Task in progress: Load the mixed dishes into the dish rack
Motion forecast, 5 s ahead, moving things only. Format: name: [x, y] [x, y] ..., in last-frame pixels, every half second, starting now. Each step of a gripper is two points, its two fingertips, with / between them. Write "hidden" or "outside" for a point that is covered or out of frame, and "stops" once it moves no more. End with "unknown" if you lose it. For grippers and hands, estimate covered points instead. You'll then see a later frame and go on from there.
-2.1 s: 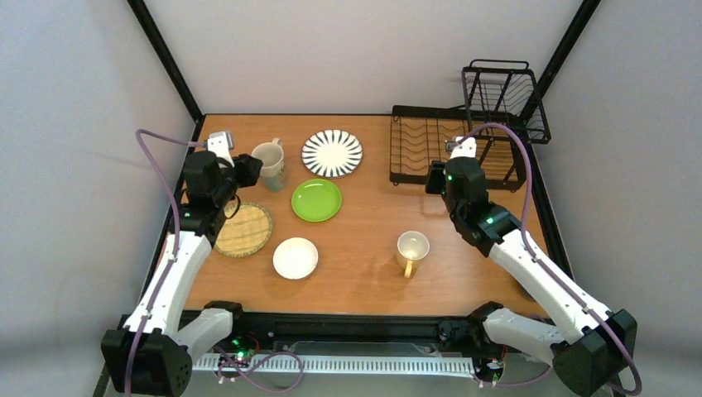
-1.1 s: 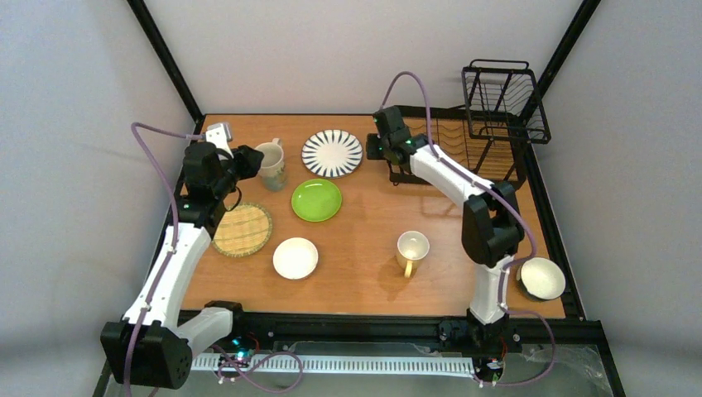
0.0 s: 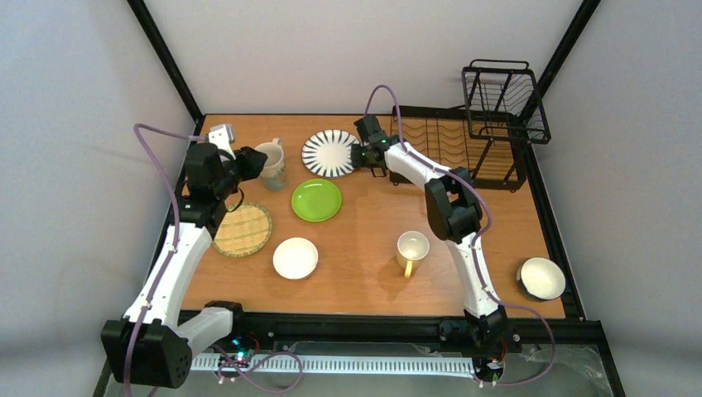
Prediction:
white plate with dark blue stripes: [332, 154] [332, 154] [331, 154] [330, 154] [329, 155] [330, 163] [330, 175] [330, 184] [331, 191] [332, 198] [336, 199]
green plate: [317, 201] [317, 201] [317, 201] [317, 201] [316, 202] [315, 209] [311, 221] [307, 230] [303, 238] [299, 245] [299, 245]
small white bowl: [295, 258] [295, 258] [295, 258] [295, 258] [295, 258] [295, 258] [295, 258] [293, 265] [290, 274] [287, 281] [287, 281]
left gripper: [268, 156]/[262, 169] [269, 162]/[263, 174] [269, 162]/[263, 175] [268, 162]/[263, 175] [268, 162]/[262, 175] [267, 165]/[261, 178] [267, 168]/[262, 181] [267, 170]/[262, 183] [267, 170]/[261, 184] [266, 172]/[261, 185] [264, 178]/[258, 191]
right gripper: [352, 148]/[353, 166] [349, 145]/[349, 162] [348, 145]/[348, 161] [349, 144]/[349, 159] [351, 144]/[350, 159] [353, 150]/[352, 166] [352, 162]/[351, 178] [352, 171]/[351, 187] [351, 178]/[350, 194] [352, 184]/[351, 200] [355, 185]/[355, 200]

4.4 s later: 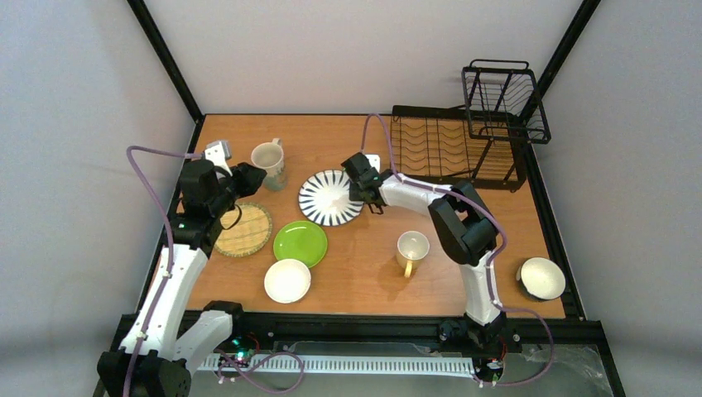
small white bowl: [287, 281] [287, 281] [287, 281] [287, 281] [287, 281] [287, 281] [287, 281] [287, 281] [289, 282] [294, 274] [345, 224]
left gripper: [267, 171]/[261, 184] [264, 177]/[259, 190] [262, 183]/[256, 195] [256, 185]/[250, 197] [249, 184]/[244, 196] [245, 184]/[239, 197] [243, 186]/[238, 199] [241, 187]/[237, 200] [240, 188]/[235, 201] [239, 189]/[234, 203] [247, 195]/[241, 209]
right gripper: [351, 184]/[350, 200] [354, 185]/[354, 200] [358, 185]/[359, 201] [336, 213]/[343, 232] [313, 243]/[324, 261] [296, 254]/[308, 271] [290, 261]/[304, 278] [287, 267]/[301, 283] [286, 268]/[300, 284] [292, 264]/[302, 276] [338, 221]/[348, 233]

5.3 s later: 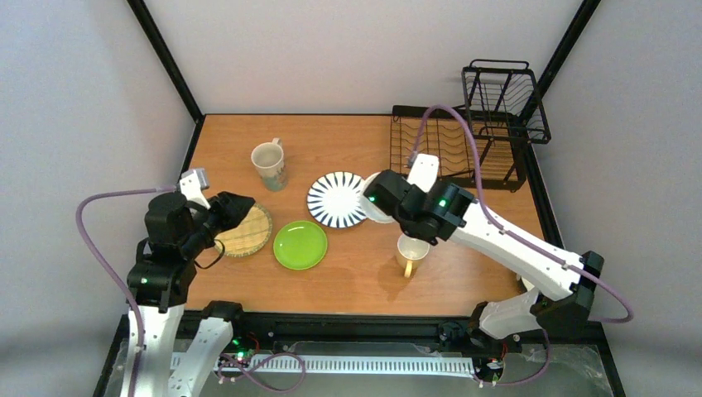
small white bowl: [385, 197] [433, 211] [452, 223] [457, 234] [462, 245] [462, 248] stops
left gripper: [254, 200]/[248, 212] [265, 205]/[259, 216] [269, 209]/[262, 219] [270, 214]/[263, 223] [272, 218]/[264, 227] [273, 221]/[265, 230] [273, 223]/[265, 231] [272, 223]/[265, 231] [272, 223]/[265, 232] [272, 222]/[265, 232] [274, 213]/[266, 222]
right gripper: [372, 198]/[383, 212] [417, 215]/[426, 225] [434, 226]/[442, 237] [440, 239]/[447, 250] [445, 250]/[452, 261] [446, 253]/[452, 264] [446, 254]/[453, 265] [446, 248]/[455, 265] [448, 244]/[458, 263] [447, 236]/[459, 257] [421, 198]/[434, 216]

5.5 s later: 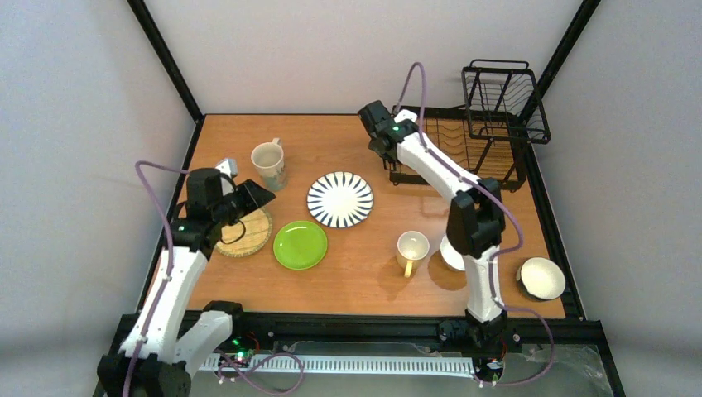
white plate with dark blue stripes: [340, 200] [340, 200] [340, 200] [340, 200] [338, 209] [335, 218] [335, 226] stops
green plate: [299, 245] [299, 245] [299, 245] [299, 245] [294, 251] [289, 258] [285, 263] stops
left gripper: [275, 195]/[269, 202] [281, 190]/[274, 196] [283, 193]/[276, 198] [288, 198]/[278, 205] [288, 204]/[277, 211] [288, 209]/[277, 217] [289, 213]/[278, 220] [295, 217]/[283, 225] [300, 219]/[288, 226] [303, 220]/[292, 228] [306, 220]/[295, 227]
right gripper: [371, 146]/[385, 159] [355, 154]/[370, 163] [352, 161]/[369, 170] [349, 169]/[365, 174] [346, 177]/[362, 182] [342, 185]/[359, 189] [341, 192]/[358, 195] [341, 191]/[360, 193] [346, 189]/[366, 192] [350, 197]/[371, 200] [352, 204]/[372, 208]

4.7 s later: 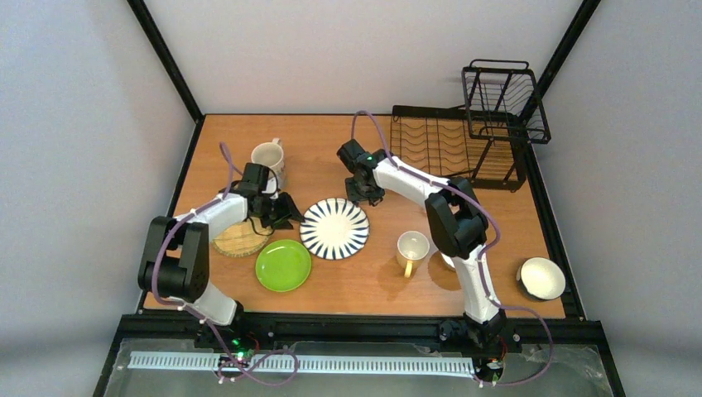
left gripper: [304, 220]/[293, 228] [307, 219]/[296, 227] [310, 222]/[300, 228] [312, 223]/[303, 227] [313, 220]/[304, 225] [313, 216]/[305, 222] [313, 213]/[306, 220] [315, 211]/[308, 217] [321, 211]/[312, 216] stops

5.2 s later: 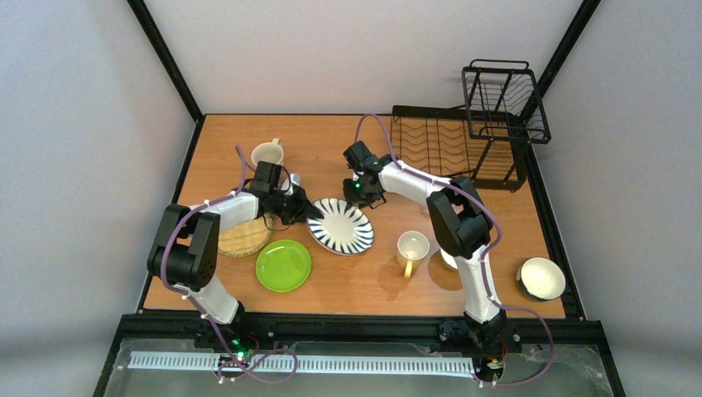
white plate with dark blue stripes: [340, 227] [336, 227] [333, 223] [322, 201] [317, 193] [314, 191] [311, 189] [307, 186] [280, 175] [253, 165] [231, 156]
black wire dish rack: [468, 132] [468, 132] [468, 132] [468, 132] [468, 132] [468, 132] [467, 132] [465, 134] [439, 146] [413, 159] [392, 169]
left gripper: [324, 216]/[314, 220] [320, 216]/[311, 220] [317, 212]/[308, 216] [304, 192]/[296, 196] [296, 184]/[288, 190] [293, 182]/[286, 188] [291, 180]/[283, 186] [287, 178]/[280, 184] [260, 171]/[254, 182] [233, 164]/[229, 180] [212, 159]/[208, 179]
right gripper: [349, 205]/[365, 206] [342, 202]/[360, 204] [339, 188]/[358, 188] [347, 150]/[364, 151] [374, 142]/[390, 147] [380, 150]/[396, 155] [378, 155]/[394, 160] [375, 158]/[392, 162] [357, 187]/[371, 194] [338, 217]/[350, 225] [324, 240]/[333, 250]

